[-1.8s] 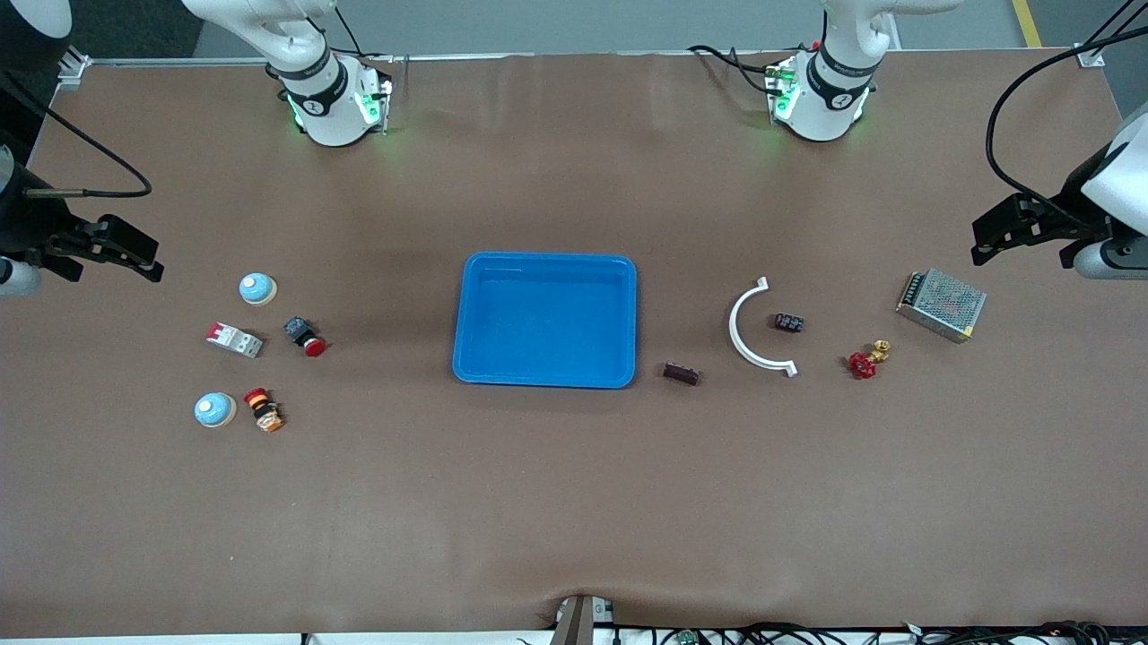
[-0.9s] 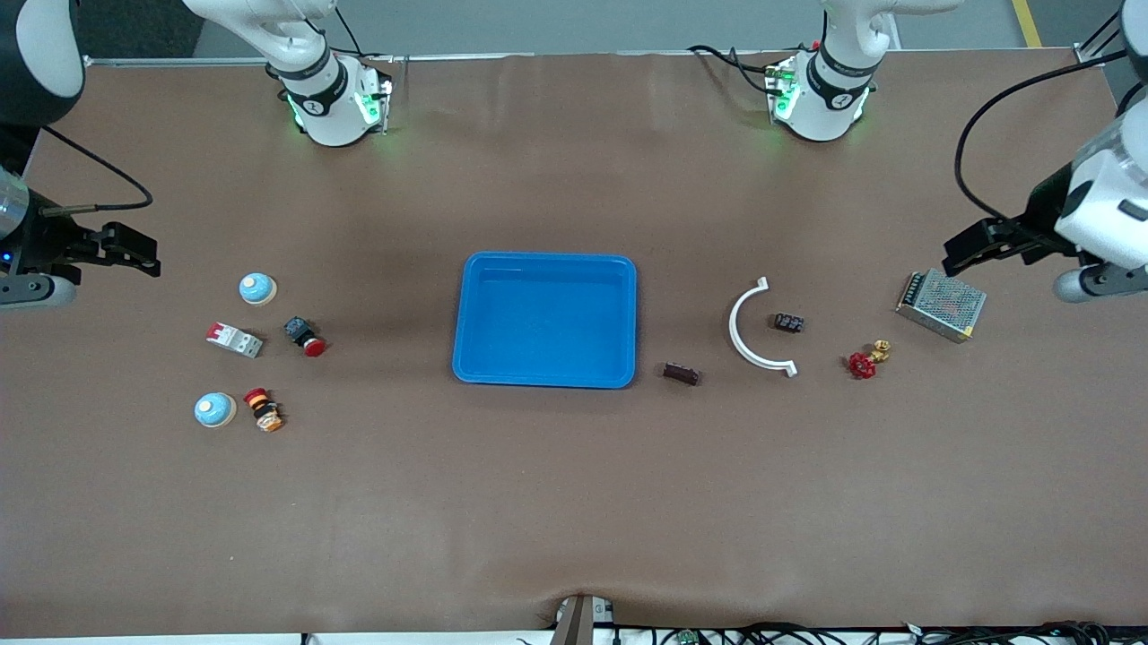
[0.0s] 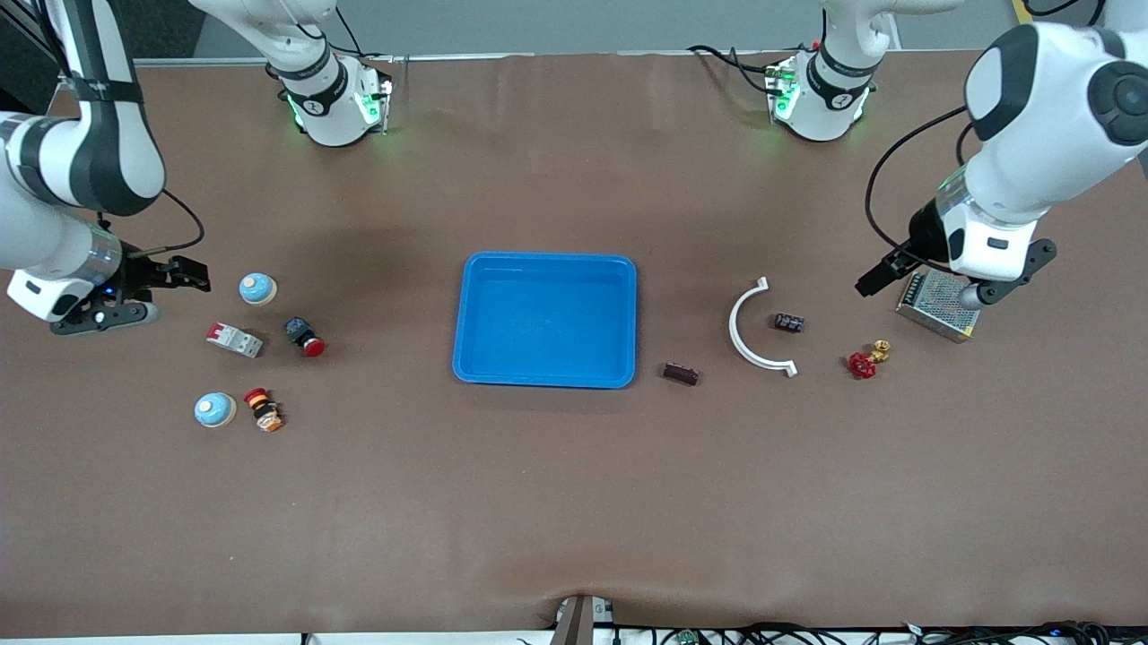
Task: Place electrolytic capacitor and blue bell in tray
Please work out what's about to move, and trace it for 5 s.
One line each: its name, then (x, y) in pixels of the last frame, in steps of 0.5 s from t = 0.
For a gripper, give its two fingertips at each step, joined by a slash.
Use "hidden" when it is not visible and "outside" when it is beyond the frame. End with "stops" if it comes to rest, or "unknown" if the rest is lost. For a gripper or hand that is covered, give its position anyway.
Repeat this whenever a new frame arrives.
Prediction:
black electrolytic capacitor: (789, 322) (789, 322) (789, 322) (789, 322) (789, 322) (789, 322) (789, 322) (789, 322) (789, 322) (789, 322) (766, 325)
robot's left gripper: (863, 291)/(905, 260) (838, 306)/(863, 267) (839, 322)/(847, 277) (808, 345)/(808, 300) (783, 338)/(787, 295) (781, 338)/(787, 296) (783, 341)/(790, 300) (783, 344)/(790, 303) (794, 347)/(801, 306) (791, 339)/(795, 316) (790, 335)/(794, 321)
robot's right gripper: (150, 297)/(204, 286) (180, 287)/(229, 278) (194, 289)/(241, 282) (204, 297)/(250, 290) (218, 299)/(262, 292) (226, 292)/(269, 284) (230, 289)/(273, 280) (235, 291)/(277, 282) (242, 292)/(271, 285) (242, 292)/(271, 285) (223, 289)/(254, 281)

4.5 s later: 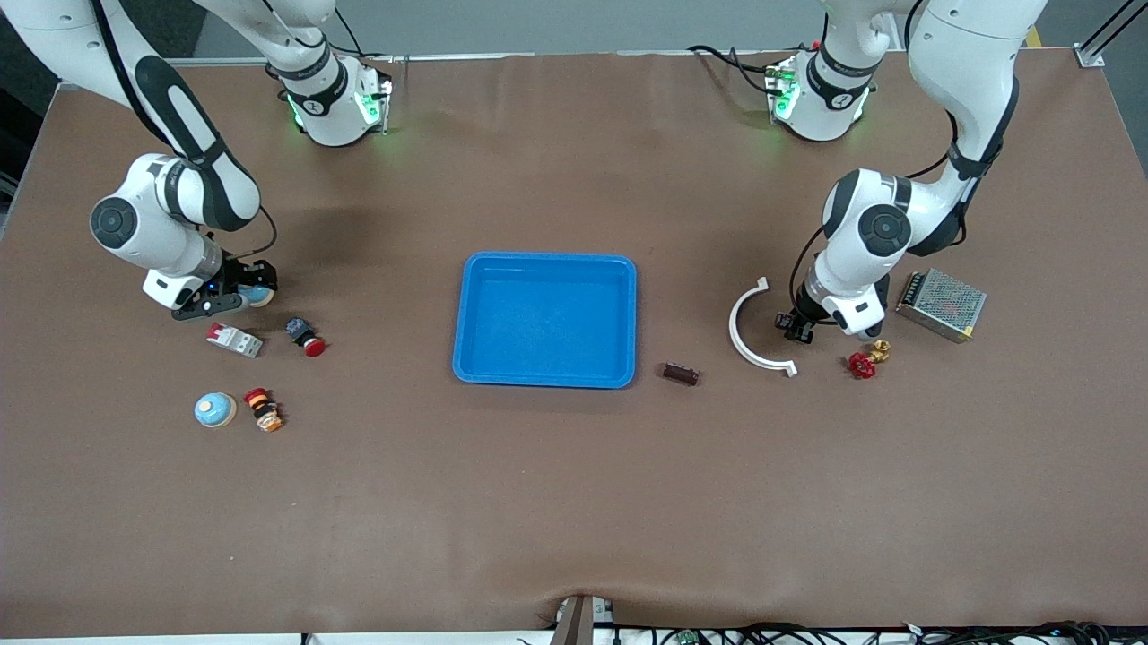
blue bell: (258, 288) (279, 279) (301, 270) (324, 262) (413, 264) (468, 281) (493, 293) (501, 297) stops
black electrolytic capacitor: (789, 322) (764, 325) (740, 327) (714, 330) (651, 335) (607, 334) (592, 337) stops
robot's left gripper: (791, 338)/(795, 317) (790, 335)/(794, 321) (779, 341)/(780, 325) (718, 341)/(719, 325) (650, 347)/(652, 330) (608, 344)/(612, 328) (592, 349)/(596, 334) (596, 354)/(599, 338) (594, 360)/(601, 325) (606, 361)/(615, 316) (643, 372)/(655, 325)
robot's right gripper: (242, 292)/(271, 285) (222, 288)/(253, 281) (234, 267)/(269, 263) (305, 255)/(343, 255) (403, 257)/(438, 262) (463, 272)/(496, 277) (475, 291)/(506, 296) (486, 295)/(516, 300) (486, 295)/(519, 299) (482, 292)/(524, 298) (460, 274)/(508, 280)

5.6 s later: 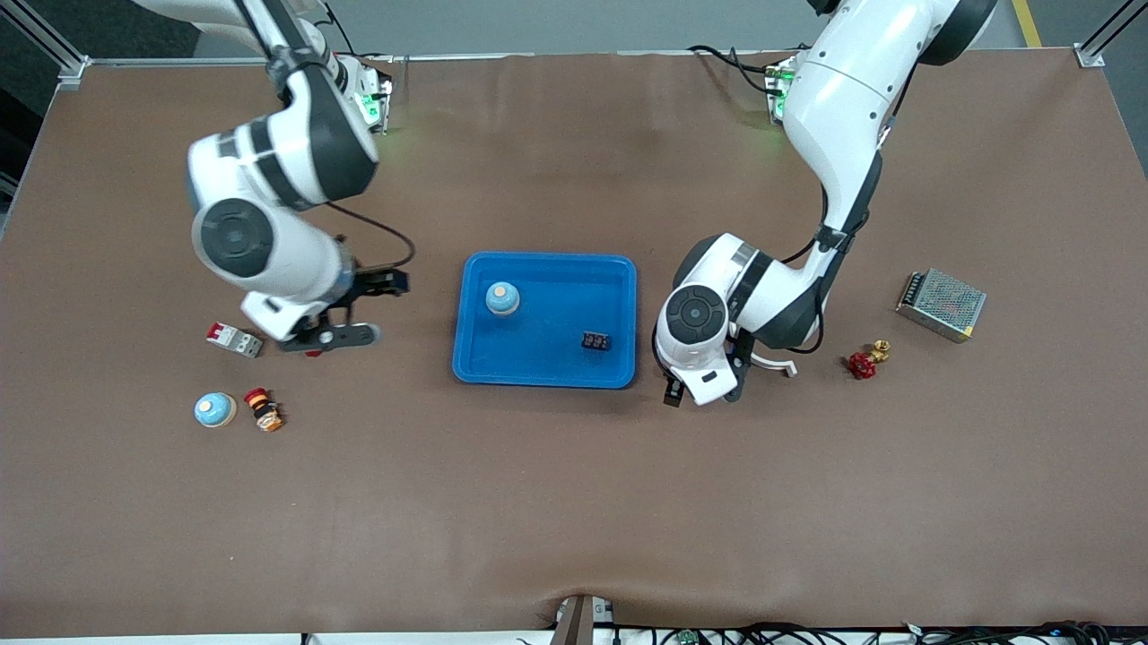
dark brown electrolytic capacitor: (680, 374) (680, 374) (680, 374) (680, 374) (680, 374) (680, 374) (681, 373) (672, 364) (652, 345) (632, 327) (611, 311)
robot's left gripper: (675, 392)/(687, 346) (676, 396)/(688, 351) (673, 398)/(684, 354) (673, 395)/(683, 356) (677, 383)/(680, 369) (678, 384)/(682, 370) (678, 385)/(682, 371) (679, 374)/(683, 359) (662, 358)/(666, 343) (632, 336)/(636, 321) (607, 317)/(610, 302)
robot's right gripper: (342, 294)/(399, 289) (217, 335)/(275, 316) (146, 378)/(203, 349) (129, 417)/(180, 381) (136, 433)/(180, 394) (158, 435)/(195, 395) (185, 421)/(219, 383) (190, 422)/(224, 385) (193, 424)/(227, 387) stops

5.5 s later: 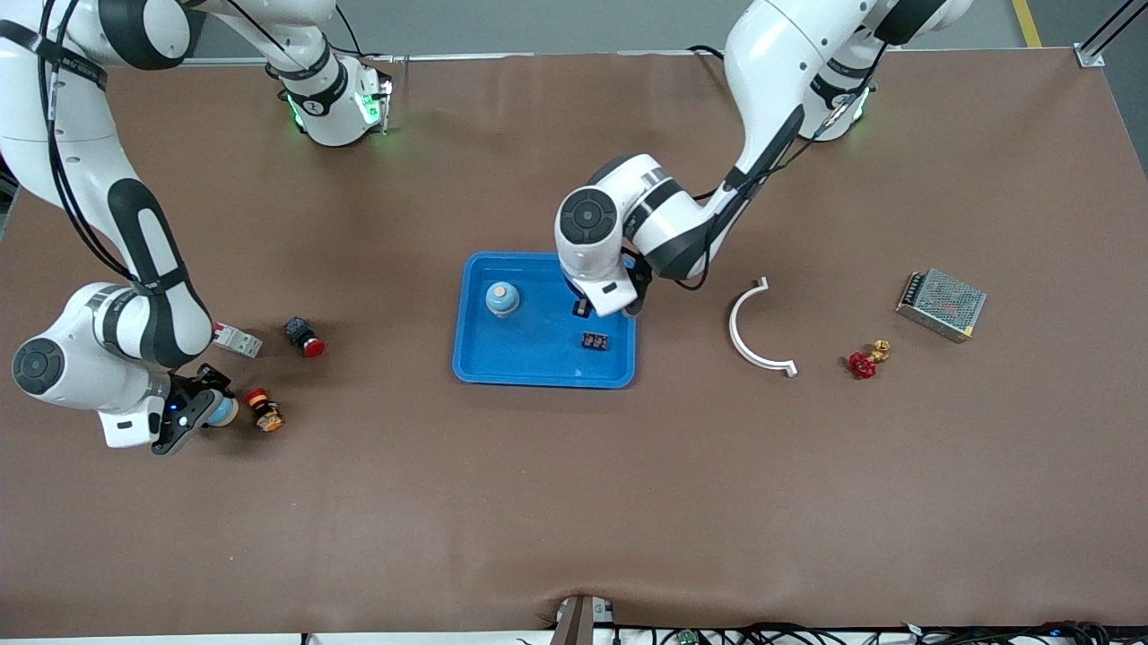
blue bell: (219, 410) (217, 409) (215, 407) (228, 402) (278, 387) (349, 368) (419, 349) (466, 344) (481, 343) (489, 342) (495, 341)
robot's left gripper: (589, 302)/(593, 288) (581, 296)/(585, 282) (587, 298)/(589, 284) (596, 301)/(598, 288) (595, 302)/(597, 288) (592, 314)/(596, 279) (603, 324)/(609, 279) (655, 357)/(664, 310) (712, 393)/(725, 346) (765, 417)/(783, 369) (837, 415)/(864, 366)
robot's right gripper: (204, 422)/(227, 396) (205, 419)/(228, 393) (194, 422)/(218, 396) (209, 414)/(238, 391) (256, 390)/(290, 372) (330, 361)/(368, 351) (400, 344)/(438, 340) (445, 338)/(481, 336) (454, 343)/(488, 341) (475, 338)/(508, 335) (483, 340)/(514, 337)

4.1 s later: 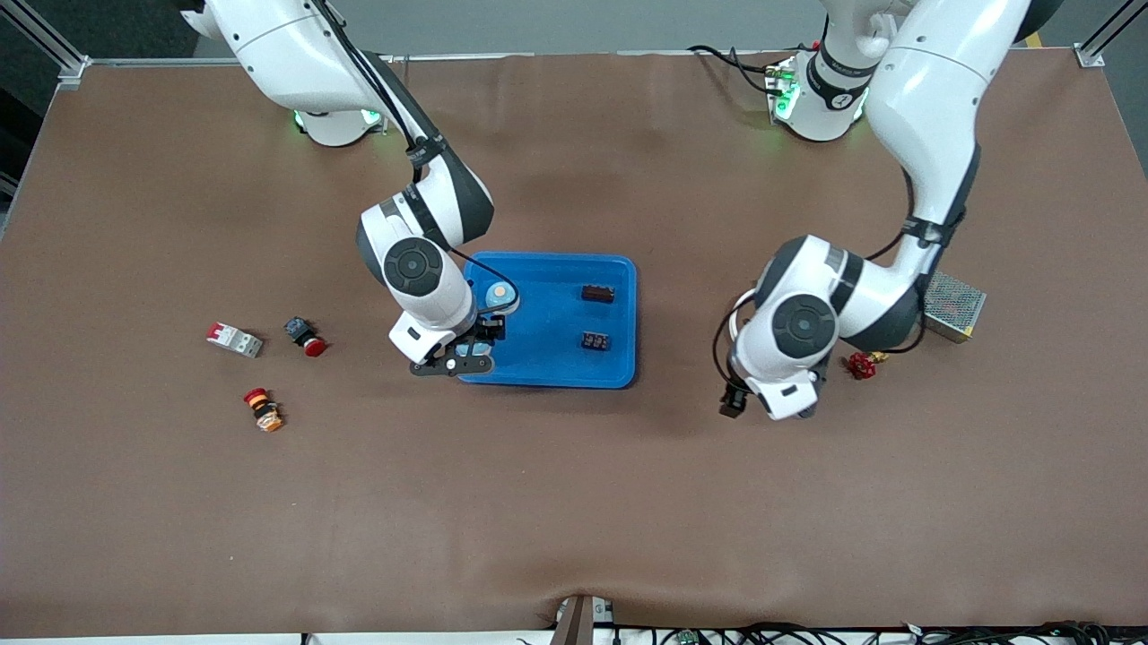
robot's left gripper: (727, 401)/(741, 353) (775, 417)/(794, 368) (853, 412)/(884, 364) (905, 384)/(950, 343) (942, 339)/(996, 306) (945, 287)/(1006, 260) (963, 257)/(1027, 238) (970, 249)/(1042, 249) (989, 246)/(1065, 258) (997, 264)/(1076, 271) (994, 259)/(1075, 265)
robot's right gripper: (456, 343)/(490, 340) (478, 337)/(511, 335) (483, 340)/(515, 338) (480, 340)/(517, 337) (468, 328)/(515, 325) (434, 275)/(489, 271) (318, 212)/(382, 205) (192, 223)/(262, 218) (71, 230)/(145, 232) (73, 250)/(148, 252) (64, 249)/(140, 252)

